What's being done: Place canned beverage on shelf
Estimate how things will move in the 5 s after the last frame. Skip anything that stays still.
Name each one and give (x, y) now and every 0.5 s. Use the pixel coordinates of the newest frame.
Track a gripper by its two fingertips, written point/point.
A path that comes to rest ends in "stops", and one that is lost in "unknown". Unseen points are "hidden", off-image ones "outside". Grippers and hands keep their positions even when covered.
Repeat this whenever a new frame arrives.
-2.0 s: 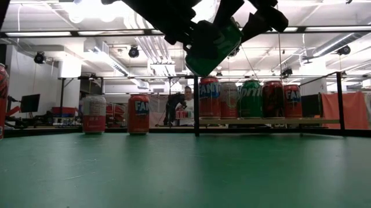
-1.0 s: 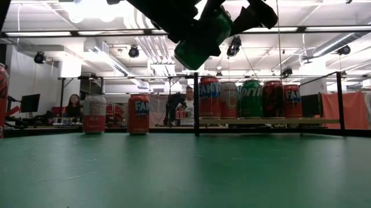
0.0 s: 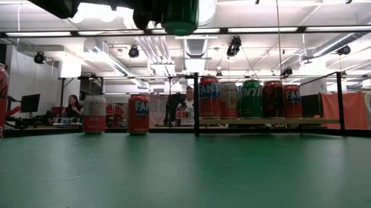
green Sprite can: (181, 5) (183, 5) (193, 2) (228, 10) (252, 31) (256, 58) (261, 84) (262, 95) (262, 95) (264, 96) (265, 97)
robot's left gripper: (191, 5)/outside (192, 6)/outside (190, 6)/outside outside outside (155, 8)/(155, 8) (155, 10)/(155, 9) stops
robot's right gripper: outside outside outside outside (253, 31)/(266, 39) (256, 67)/(270, 71) (253, 77)/(270, 80) (253, 81)/(270, 84) (251, 81)/(269, 84) (251, 81)/(271, 83) (252, 82)/(271, 83)

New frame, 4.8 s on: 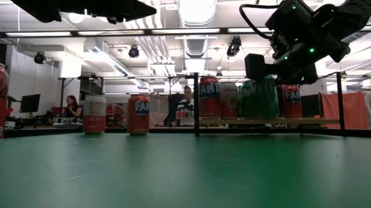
robot's right gripper: (251, 81)/(271, 83) (252, 81)/(271, 82) (252, 75)/(272, 77) (246, 64)/(267, 65) (233, 19)/(247, 27) (284, 48)/(287, 48) (285, 70)/(285, 70) (277, 84)/(277, 84) (274, 83)/(274, 83) (285, 74)/(285, 74) (273, 83)/(273, 83)

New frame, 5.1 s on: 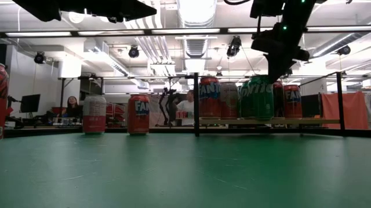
robot's right gripper: (271, 83)/(271, 83) (268, 82)/(268, 82) (266, 85)/(266, 85) (260, 69)/(260, 69) (240, 76)/(240, 76) (245, 82)/(245, 82) (258, 65)/(258, 65) (263, 68)/(263, 68) (247, 69)/(247, 69) (243, 76)/(243, 76) (245, 80)/(245, 80)

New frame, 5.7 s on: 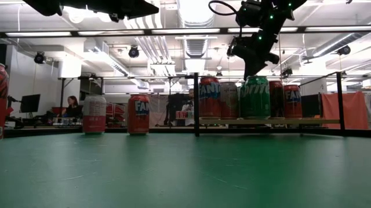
red cola can: (1, 101) (1, 101) (1, 101) (1, 101) (1, 101) (1, 101) (1, 101) (0, 101) (0, 101) hidden (83, 55)
robot's left gripper: (157, 10)/(157, 10) (157, 4)/(157, 4) outside (116, 20)/(116, 20) (1, 25)/(1, 25) outside outside outside outside outside (70, 44)/(61, 34)
robot's right gripper: (247, 80)/(247, 80) (243, 55)/(243, 55) (241, 10)/(241, 10) outside outside outside outside outside outside outside (238, 13)/(238, 13)

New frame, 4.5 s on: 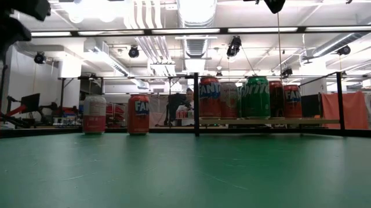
red cola can: hidden (83, 55) (136, 57) (161, 59) (166, 58) (179, 56) (216, 53) (253, 47) (276, 59) (288, 70) (296, 81)
robot's left gripper: outside (70, 44)/(61, 34) (144, 42)/(139, 37) (161, 44)/(156, 40) (165, 41)/(162, 36) (167, 39)/(164, 33) (171, 10)/(169, 8) outside outside outside outside
robot's right gripper: outside (238, 13)/(238, 13) (216, 36)/(216, 36) (203, 48)/(202, 57) (179, 49)/(180, 64) (159, 51)/(164, 62) (204, 56)/(207, 60) (243, 39)/(246, 49) (264, 52)/(272, 61) (277, 67)/(287, 73) (283, 77)/(295, 83)

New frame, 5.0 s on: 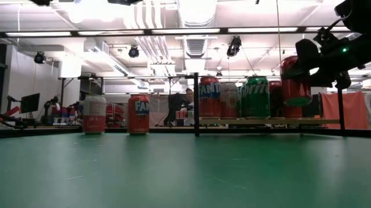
red cola can: (296, 81) (296, 84) (296, 87) (297, 87) (296, 85) (294, 82) (294, 81) (295, 88) (296, 95) stops
robot's left gripper: outside outside outside (162, 4)/(157, 1) (157, 8)/(151, 5) (156, 12)/(150, 10) (157, 13)/(151, 10) (157, 13)/(151, 10) (157, 13)/(151, 10) (156, 15)/(153, 14) (157, 15)/(153, 13)
robot's right gripper: (283, 77)/(295, 83) (282, 79)/(297, 84) (283, 83)/(299, 87) (283, 84)/(299, 87) (283, 84)/(299, 87) (283, 83)/(299, 87) (280, 75)/(297, 79) (280, 86)/(298, 88) (281, 91)/(300, 93) stops

